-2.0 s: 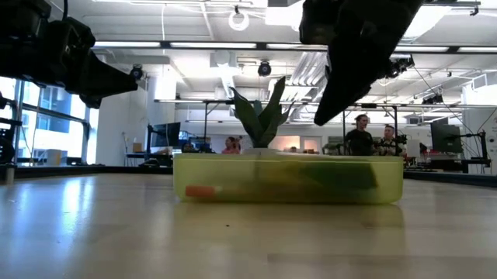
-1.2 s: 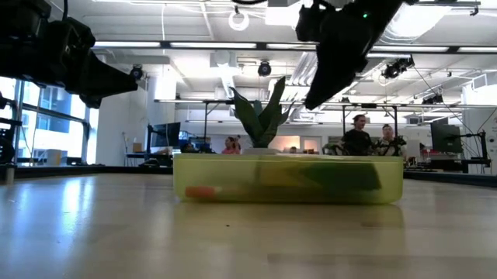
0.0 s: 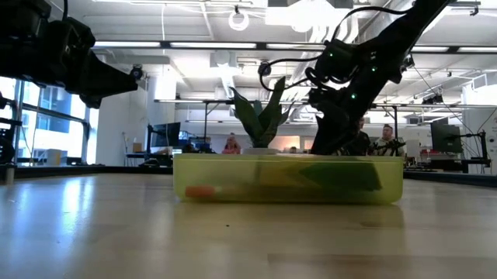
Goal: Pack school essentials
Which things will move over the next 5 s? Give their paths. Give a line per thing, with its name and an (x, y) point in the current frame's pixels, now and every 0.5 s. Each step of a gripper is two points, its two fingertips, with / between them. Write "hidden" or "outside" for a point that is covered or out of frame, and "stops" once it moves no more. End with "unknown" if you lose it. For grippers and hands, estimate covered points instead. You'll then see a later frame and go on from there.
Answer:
translucent yellow pencil case: (286, 177) (286, 177) (286, 177) (286, 177) (284, 177) (280, 176) (275, 175) (270, 174) (269, 169) (266, 165) (262, 163)
green and yellow crayon box: (319, 177) (319, 177) (319, 177) (319, 177) (316, 176) (311, 176) (304, 176) (297, 176) (296, 176) (294, 175) (287, 174)
marker with orange cap: (252, 192) (252, 192) (252, 192) (252, 192) (252, 192) (247, 192) (239, 192) (232, 192) (232, 191) (232, 190) (228, 189)
robot's left gripper: (136, 87)/(135, 83) (136, 87)/(135, 83) (136, 87)/(135, 83) (136, 87)/(135, 83) (136, 87)/(135, 83) (136, 87)/(135, 83) (136, 87)/(135, 83) (136, 87)/(135, 83) (137, 82)/(136, 78) (138, 76)/(137, 71) (138, 75)/(131, 63)
robot's right gripper: (311, 156)/(319, 158) (285, 155)/(287, 155) (269, 163)/(271, 164) (266, 174)/(268, 175) (267, 175)/(268, 175) (268, 172)/(268, 172) (268, 154)/(268, 154) (268, 144)/(268, 144) (267, 137)/(267, 137) (261, 121)/(261, 121) (261, 119)/(261, 119)

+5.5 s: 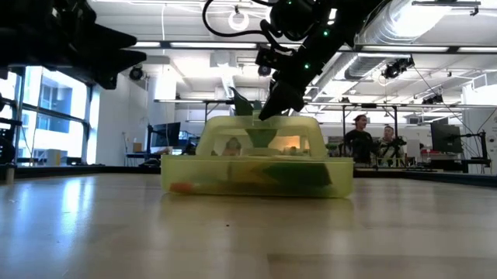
translucent yellow pencil case: (258, 160) (257, 160) (256, 158) (253, 155) (250, 150) (250, 146) (250, 143) (249, 139) (250, 137) (253, 140) (253, 140)
green and yellow crayon box: (280, 174) (278, 174) (277, 174) (274, 174) (270, 174) (271, 172) (268, 170) (266, 167) (265, 167) (269, 172) (269, 173)
marker with orange cap: (225, 188) (225, 188) (224, 188) (221, 188) (217, 187) (218, 185) (219, 182) (219, 179) (221, 179) (224, 183) (225, 184)
robot's left gripper: (145, 57)/(138, 44) (168, 66)/(159, 54) (180, 100)/(168, 91) (185, 132)/(171, 125) (196, 174)/(187, 174) (207, 178)/(206, 179) (211, 172)/(215, 174) (213, 172)/(218, 174) stops
robot's right gripper: (261, 117)/(261, 117) (260, 116)/(260, 116) (260, 116)/(260, 116) (255, 103)/(255, 103) (253, 100)/(253, 100) (251, 92)/(251, 91) (248, 83)/(248, 82) (249, 83)/(249, 83) (250, 87)/(251, 85) (249, 87)/(250, 85) (250, 80)/(250, 77)

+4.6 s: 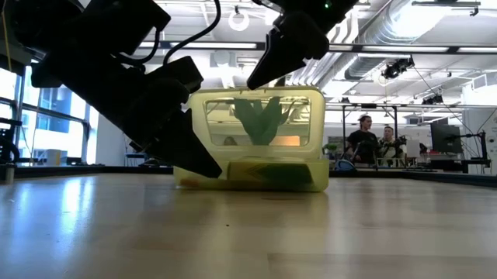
translucent yellow pencil case: (253, 140) (253, 140) (253, 141) (253, 142) (252, 143) (252, 150) (252, 157) (252, 161) (252, 164) (253, 166) (253, 168)
robot's left gripper: (213, 171)/(219, 172) (213, 172)/(219, 173) (212, 174)/(217, 175) (212, 174)/(217, 175) (213, 174)/(218, 175) (200, 181)/(201, 179) (184, 154)/(182, 151) (197, 122)/(201, 127) (212, 128)/(217, 133) (205, 143)/(211, 144) (205, 149)/(211, 146)
robot's right gripper: (249, 86)/(249, 84) (249, 78)/(249, 74) (250, 50)/(255, 48) (250, 82)/(254, 84) (248, 93)/(251, 96) (249, 106)/(252, 108) (254, 124)/(256, 126) (263, 128)/(264, 130) (274, 135)/(276, 137) (285, 142)/(286, 142) (294, 147)/(295, 146)

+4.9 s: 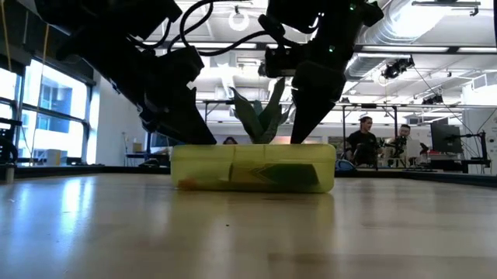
green and yellow crayon box: (274, 174) (276, 175) (278, 175) (283, 175) stops
robot's left gripper: (205, 148)/(211, 146) (204, 150)/(212, 146) (202, 152)/(210, 148) (212, 144)/(218, 140) (208, 123)/(213, 116) (196, 83)/(199, 74) (174, 39)/(175, 28) (151, 75)/(152, 70) (138, 83)/(138, 82) (132, 80)/(132, 80) (129, 66)/(129, 66)
robot's right gripper: (292, 145)/(293, 145) (297, 148)/(299, 147) (295, 153)/(296, 151) (298, 150)/(298, 147) (295, 132)/(295, 130) (292, 94)/(293, 92) (298, 82)/(298, 79) (321, 103)/(322, 101) (351, 93)/(352, 93) (366, 78)/(366, 78) (382, 58)/(382, 58)

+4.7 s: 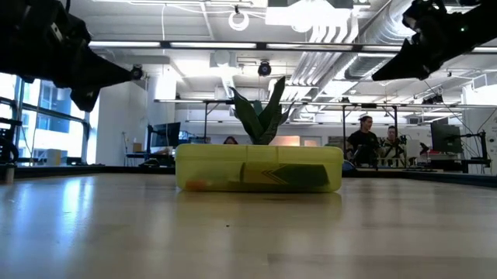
robot's left gripper: (131, 78)/(131, 78) (127, 69)/(127, 69) (122, 65)/(122, 65) (96, 55)/(96, 55) (100, 57)/(99, 57) stops
robot's right gripper: (372, 78)/(372, 79) (390, 54)/(390, 54) (389, 75)/(389, 75) (391, 81)/(391, 81) stops

